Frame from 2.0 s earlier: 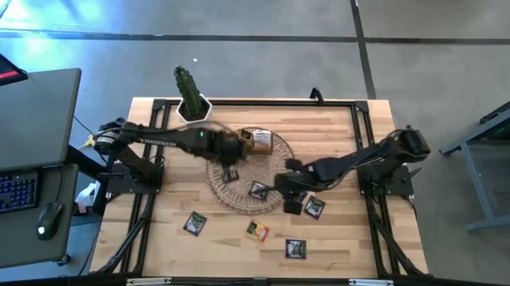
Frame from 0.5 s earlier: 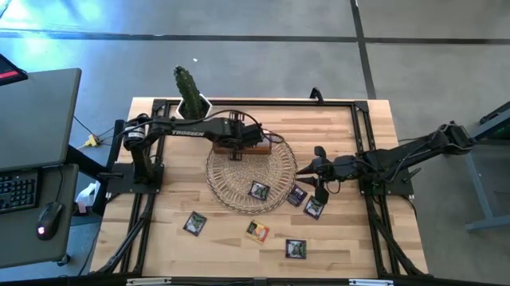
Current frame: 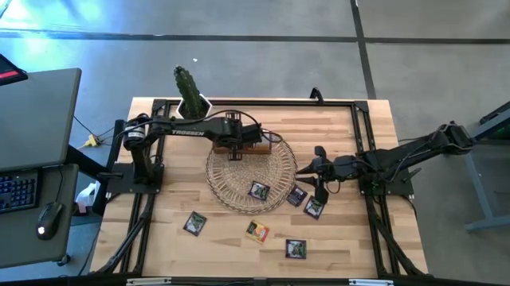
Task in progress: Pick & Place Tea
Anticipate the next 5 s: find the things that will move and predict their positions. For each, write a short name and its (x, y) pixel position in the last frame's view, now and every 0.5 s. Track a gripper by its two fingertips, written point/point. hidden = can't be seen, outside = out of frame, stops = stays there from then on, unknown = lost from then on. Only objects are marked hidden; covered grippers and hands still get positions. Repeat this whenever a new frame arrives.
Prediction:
robot's left gripper: (237, 131)/(238, 138) (235, 124)/(236, 131) (237, 127)/(238, 134) (237, 133)/(237, 134) (235, 133)/(235, 133) (233, 126)/(233, 132) (233, 129)/(233, 137) (223, 125)/(226, 132) (219, 144)/(222, 151) stops
robot's right gripper: (296, 179)/(296, 174) (295, 178)/(295, 173) (294, 180)/(294, 175) (293, 180)/(294, 175) (293, 180)/(293, 175) (293, 180)/(293, 175) (291, 174)/(292, 169) (266, 162)/(266, 162) (242, 146)/(242, 146) (239, 142)/(239, 142) (238, 146)/(238, 146)

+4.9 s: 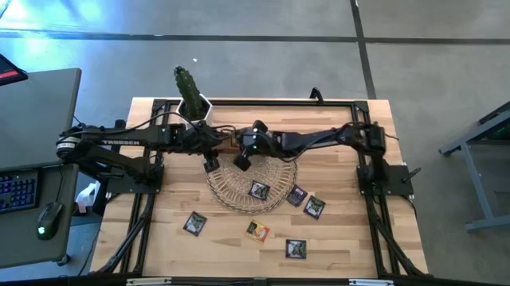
robot's left gripper: (221, 143)/(223, 150) (223, 161)/(225, 169) stops
robot's right gripper: (237, 143)/(237, 143) (251, 189)/(251, 187) (255, 219)/(252, 210) (251, 233)/(246, 225) (251, 232)/(247, 224) (249, 234)/(244, 226) (254, 233)/(250, 225) (256, 234)/(251, 227) (256, 233)/(255, 233) (249, 226)/(249, 226) (237, 159)/(237, 159)

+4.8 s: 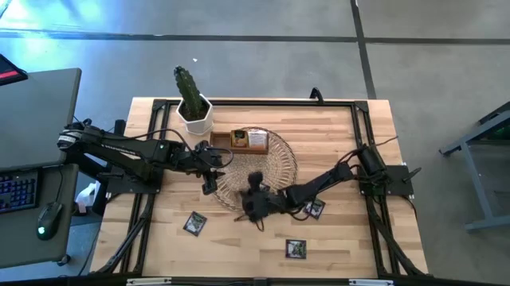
robot's left gripper: (224, 166)/(225, 174) (224, 163)/(225, 171) (224, 163)/(225, 171) (224, 163)/(225, 171) (220, 165)/(222, 173) (205, 153)/(208, 161) (209, 153)/(211, 161) (210, 153)/(213, 161) (209, 148)/(213, 155) (209, 147)/(213, 154) (214, 146)/(217, 154)
robot's right gripper: (239, 191)/(239, 191) (238, 136)/(238, 136) (239, 134)/(240, 133) (239, 133)/(240, 129) (246, 158)/(247, 153) (267, 195)/(267, 188) (294, 205)/(295, 197) (296, 204)/(297, 197) (300, 206)/(299, 205) (290, 209)/(290, 209) (249, 160)/(249, 160)

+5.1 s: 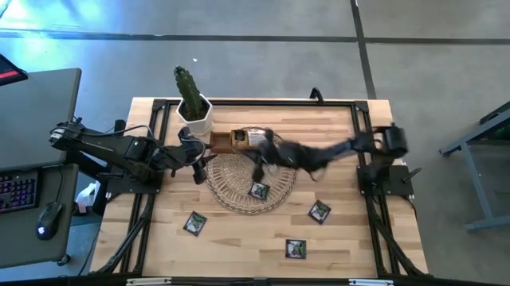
robot's left gripper: (214, 147)/(217, 154) (213, 148)/(216, 156) (213, 148)/(216, 156) (212, 151)/(215, 158) (210, 151)/(213, 159) (211, 151)/(214, 159) (211, 152)/(214, 159) (211, 152)/(214, 159) (210, 152)/(213, 159) (210, 151)/(213, 159) (211, 157)/(214, 165)
robot's right gripper: (240, 152)/(240, 152) (223, 139)/(223, 139) (224, 133)/(225, 131) (220, 150)/(220, 145) (252, 197)/(250, 189) (270, 196)/(268, 187) (266, 196)/(266, 188) (263, 182)/(267, 174) (262, 186)/(266, 178) (266, 186)/(267, 182) (264, 182)/(264, 181)

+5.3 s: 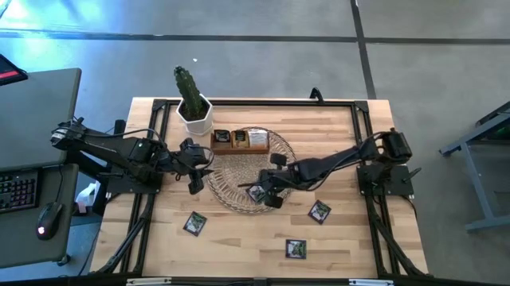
robot's left gripper: (211, 163)/(213, 170) (211, 163)/(213, 171) (216, 166)/(217, 174) (198, 195)/(200, 201) (195, 214)/(194, 222) (197, 212)/(196, 220) (205, 196)/(205, 196) (212, 134)/(212, 134) (218, 132)/(218, 132) (220, 135)/(220, 135) (223, 142)/(223, 142)
robot's right gripper: (264, 181)/(264, 181) (263, 184)/(263, 183) (257, 184)/(258, 180) (249, 176)/(249, 171) (249, 177)/(249, 173) (249, 178)/(249, 173) (249, 174)/(250, 170) (266, 163)/(267, 158) stops

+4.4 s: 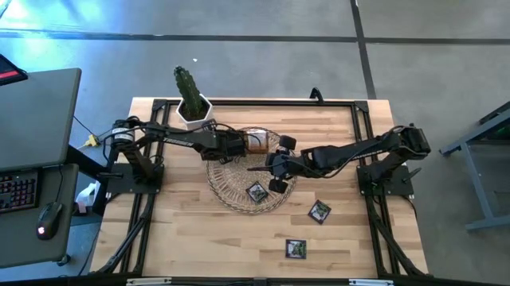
robot's left gripper: (220, 136)/(220, 136) (223, 142)/(223, 142) (220, 134)/(224, 140) (212, 137)/(215, 144) (201, 144)/(206, 150) (194, 151)/(198, 157) (194, 151)/(199, 157) (194, 152)/(199, 157) (201, 152)/(206, 158) (214, 152)/(219, 157) (217, 155)/(221, 160)
robot's right gripper: (267, 164)/(268, 160) (267, 164)/(268, 160) (266, 169)/(267, 164) (266, 177)/(267, 172) (262, 200)/(261, 195) (258, 205)/(256, 198) (258, 203)/(255, 196) (258, 200)/(257, 198) (257, 200)/(257, 199) (259, 195)/(258, 193) (260, 192)/(258, 186)

